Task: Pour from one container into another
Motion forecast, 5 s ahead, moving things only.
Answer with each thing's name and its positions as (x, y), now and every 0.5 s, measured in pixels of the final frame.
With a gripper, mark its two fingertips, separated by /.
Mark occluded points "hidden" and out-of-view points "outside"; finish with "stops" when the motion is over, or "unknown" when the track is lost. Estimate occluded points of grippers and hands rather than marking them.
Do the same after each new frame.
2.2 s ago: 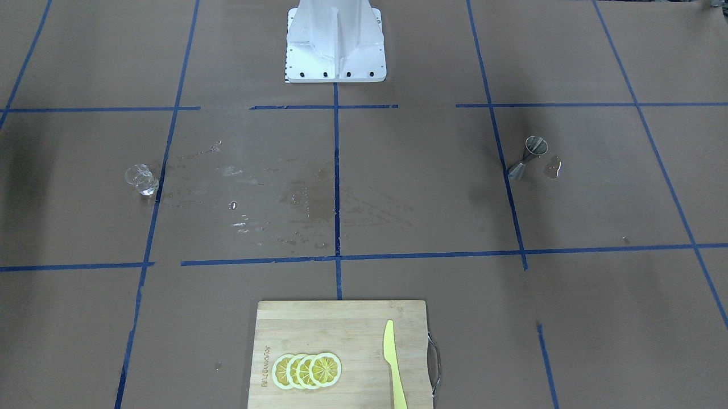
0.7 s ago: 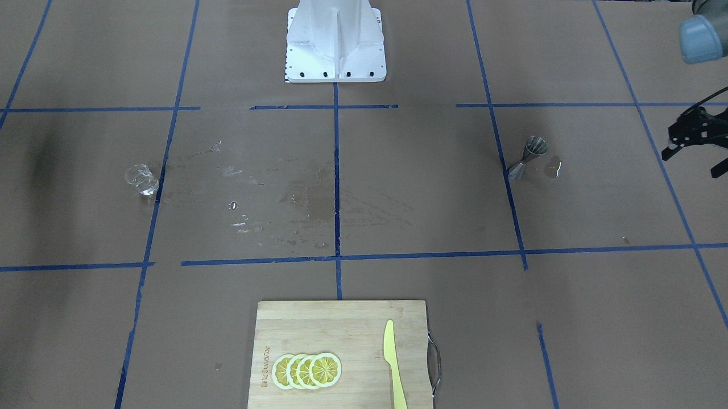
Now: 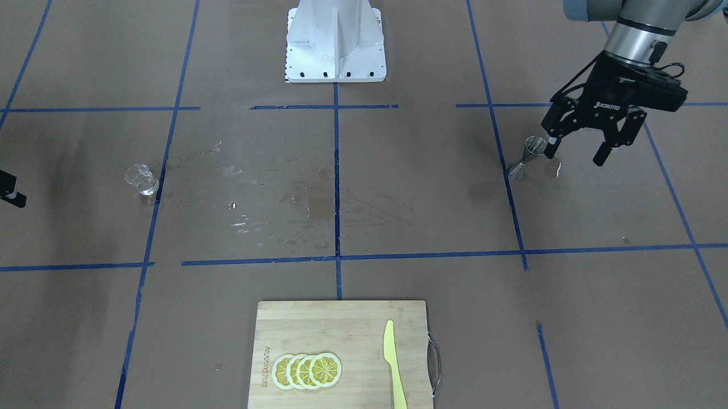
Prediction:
robot's left gripper: (597, 166)/(551, 159) (563, 151)/(521, 151) (546, 129)/(506, 129) (542, 118)/(503, 118) (535, 123)/(499, 124) (540, 130)/(504, 132) (534, 137)/(500, 140) (550, 150)/(515, 155) (549, 161)/(518, 166) (545, 164)/(519, 168) (538, 167)/(523, 169)

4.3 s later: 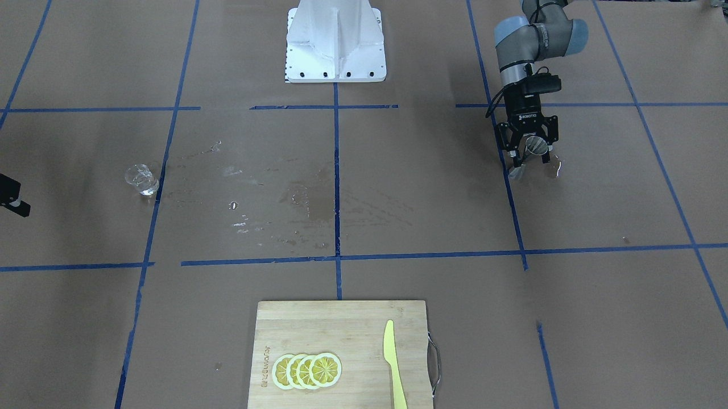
steel jigger: (528, 157) (527, 155) (526, 154) (524, 152) (509, 150) (494, 148) (488, 148) (484, 148) stops
robot's left gripper: (547, 163)/(518, 167) (541, 166)/(522, 169) (531, 168)/(523, 168) (524, 164)/(516, 164) (503, 162)/(494, 162) (493, 161)/(484, 160) (487, 162)/(478, 161) (484, 161)/(475, 160) stops
robot's right gripper: (27, 213)/outside (27, 213)/outside (27, 213)/outside (31, 214)/outside (109, 193)/(61, 204) (152, 162)/(112, 173) (146, 153)/(104, 159) (162, 150)/(121, 151) (182, 165)/(142, 164) (177, 171)/(138, 169) (171, 184)/(132, 180)

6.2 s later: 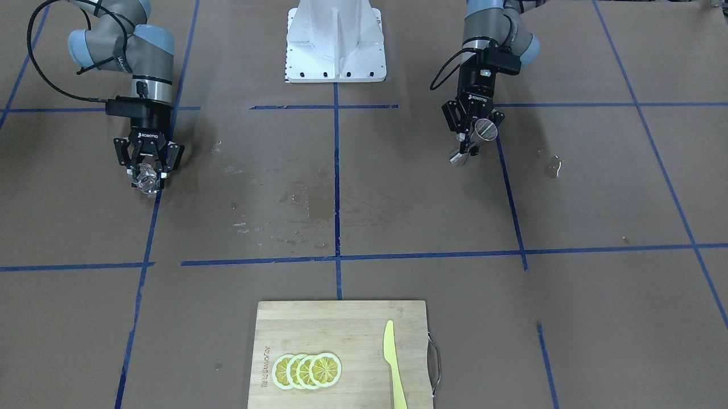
steel jigger: (475, 141) (450, 141) (422, 146) (391, 166) (366, 169) (345, 169) (336, 166) (330, 164) stops
clear glass cup: (147, 180) (178, 175) (209, 168) (243, 157) (258, 147) (270, 137) (283, 137) (293, 137) (298, 139) stops
robot's left gripper: (473, 156)/(464, 154) (452, 154)/(443, 152) (423, 162)/(414, 161) (392, 184)/(383, 181) (361, 186)/(352, 182) (345, 186)/(337, 181) (336, 182)/(328, 177) (330, 181)/(322, 176) stops
robot's right gripper: (160, 190)/(139, 188) (179, 187)/(154, 187) (230, 180)/(203, 182) (262, 168)/(236, 172) (272, 157)/(245, 163) (286, 146)/(259, 151) (297, 147)/(269, 151) (306, 149)/(279, 152) stops

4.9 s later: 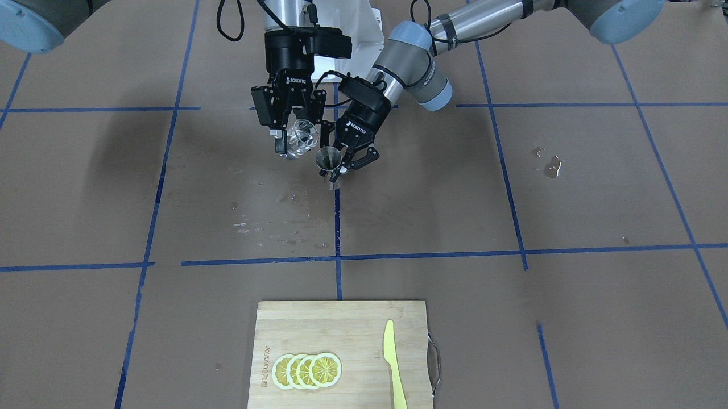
steel jigger: (329, 164) (329, 164) (328, 163) (328, 163) (327, 162) (327, 162) (326, 162) (328, 164) (332, 166) (336, 169) (383, 164)
clear glass cup: (300, 139) (303, 140) (303, 141) (303, 142) (302, 142) (301, 142) (302, 141) (301, 139) (294, 135) (288, 131) (256, 141)
robot's left gripper: (330, 182)/(322, 177) (330, 182)/(322, 177) (329, 182)/(321, 177) (328, 181)/(320, 176) (328, 181)/(319, 176) (327, 181)/(319, 176) (326, 181)/(318, 176) (326, 181)/(318, 176) (326, 181)/(318, 176) (335, 187)/(327, 182) (375, 178)/(365, 173)
robot's right gripper: (305, 149)/(284, 152) (307, 149)/(288, 151) (307, 153)/(290, 155) (303, 154)/(290, 155) (299, 153)/(288, 154) (298, 152)/(289, 153) (301, 151)/(293, 152) (304, 150)/(296, 151) (309, 150)/(298, 151) (297, 144)/(274, 145) (279, 152)/(249, 153)

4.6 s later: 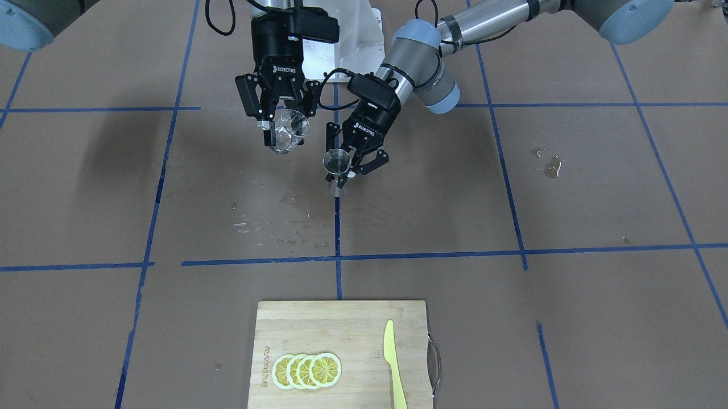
steel jigger: (337, 169) (394, 163) (476, 161) (549, 158) (561, 154) (557, 154) (553, 153) stops
clear glass cup: (287, 131) (249, 143) (205, 153) (169, 157) (162, 158) (163, 158) (165, 158) (165, 159) (173, 156) (187, 151) (178, 151)
robot's left gripper: (338, 187)/(329, 182) (386, 178)/(377, 173) (478, 182)/(467, 180) (556, 173)/(546, 172) (561, 171)/(552, 170) (550, 167)/(541, 165) (549, 166)/(541, 165) (550, 165)/(541, 164) (556, 162)/(529, 159) (561, 149)/(527, 142) (573, 127)/(540, 117)
robot's right gripper: (297, 144)/(272, 145) (271, 155)/(241, 156) (219, 169)/(191, 166) (181, 173)/(156, 168) (178, 175)/(153, 169) (178, 176)/(154, 170) (179, 175)/(155, 170) (180, 175)/(156, 170) (183, 174)/(159, 169) (204, 166)/(182, 161) (205, 160)/(185, 155)

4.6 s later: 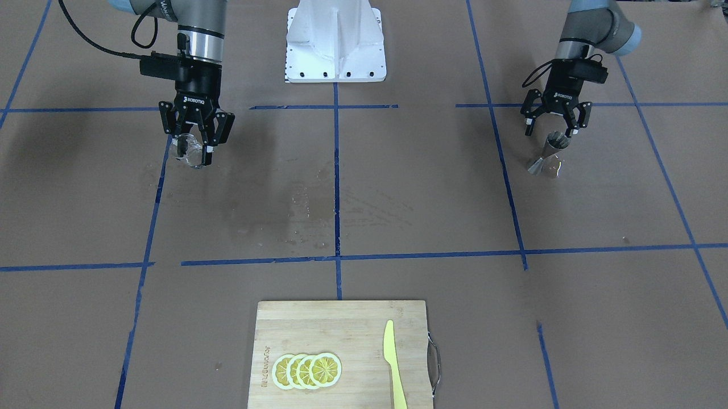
clear glass cup: (190, 150) (175, 152) (161, 153) (148, 155) (151, 156) (153, 157) stops
robot's left gripper: (563, 144)/(529, 136) (579, 126)/(546, 116) (612, 124)/(577, 112) (645, 133)/(607, 119) (638, 138)/(601, 122) (637, 138)/(600, 122) (639, 138)/(601, 122) (641, 138)/(603, 123) (641, 140)/(603, 124) (643, 140)/(605, 125) (689, 149)/(647, 134)
robot's right gripper: (206, 165)/(184, 160) (203, 158)/(183, 154) (185, 162)/(167, 157) (157, 170)/(139, 164) (158, 169)/(139, 163) (166, 170)/(147, 165) (173, 167)/(142, 160) (193, 143)/(155, 138) (181, 119)/(139, 114) (157, 119)/(110, 118) (76, 138)/(21, 145)

